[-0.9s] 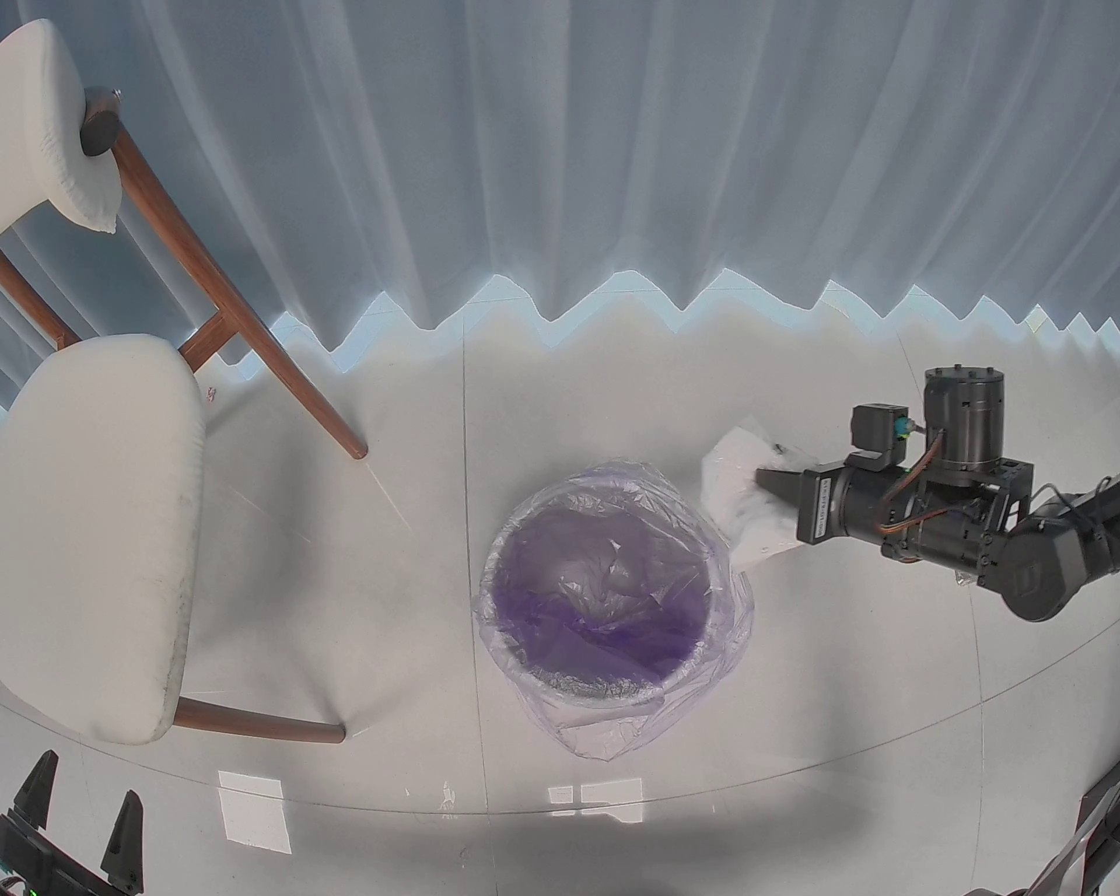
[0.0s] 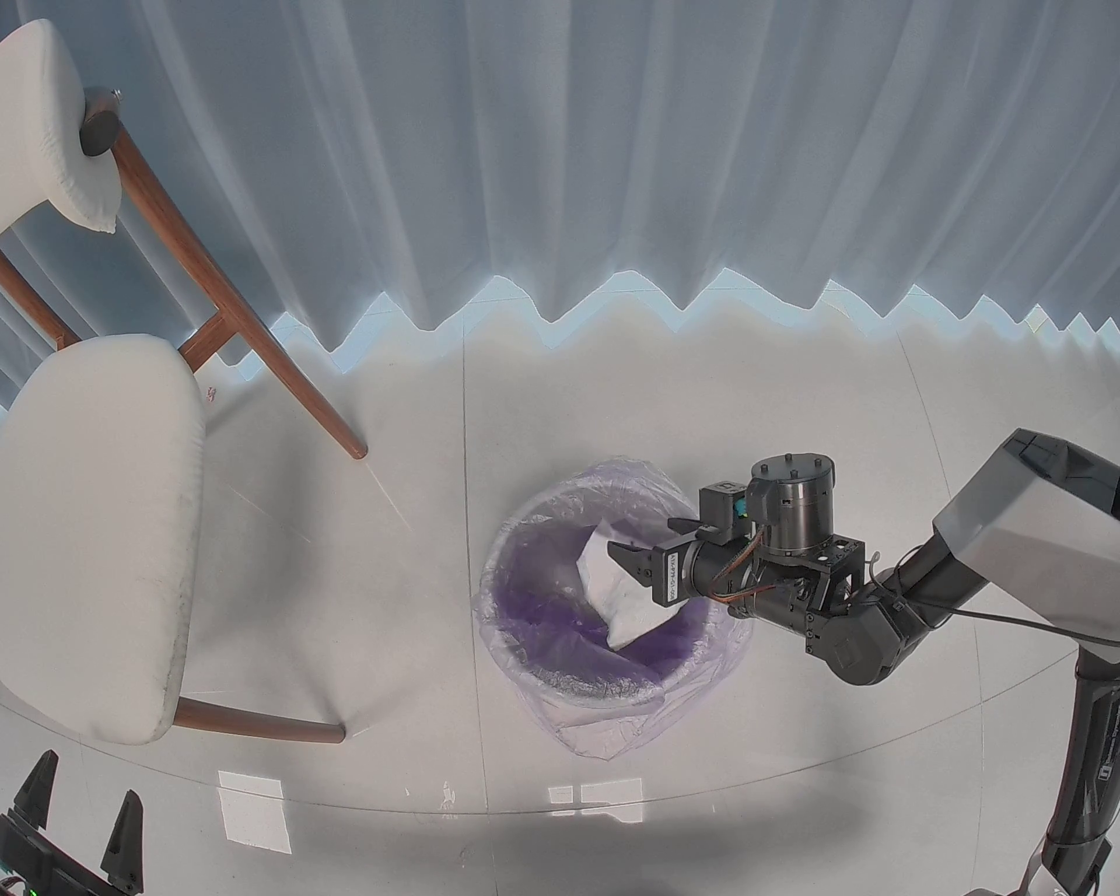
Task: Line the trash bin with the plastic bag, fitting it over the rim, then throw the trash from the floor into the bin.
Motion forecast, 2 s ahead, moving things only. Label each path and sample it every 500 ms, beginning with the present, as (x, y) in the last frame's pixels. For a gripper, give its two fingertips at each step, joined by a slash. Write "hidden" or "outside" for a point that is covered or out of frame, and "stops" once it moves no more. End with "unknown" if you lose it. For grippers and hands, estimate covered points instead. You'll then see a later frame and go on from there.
crumpled white paper: (630, 583) (623, 600) (621, 608) stops
robot's right gripper: (616, 549)/(674, 529) (699, 541)/(777, 519) (924, 542)/(990, 528) (1048, 676)/(1103, 644) (1056, 743)/(1116, 706)

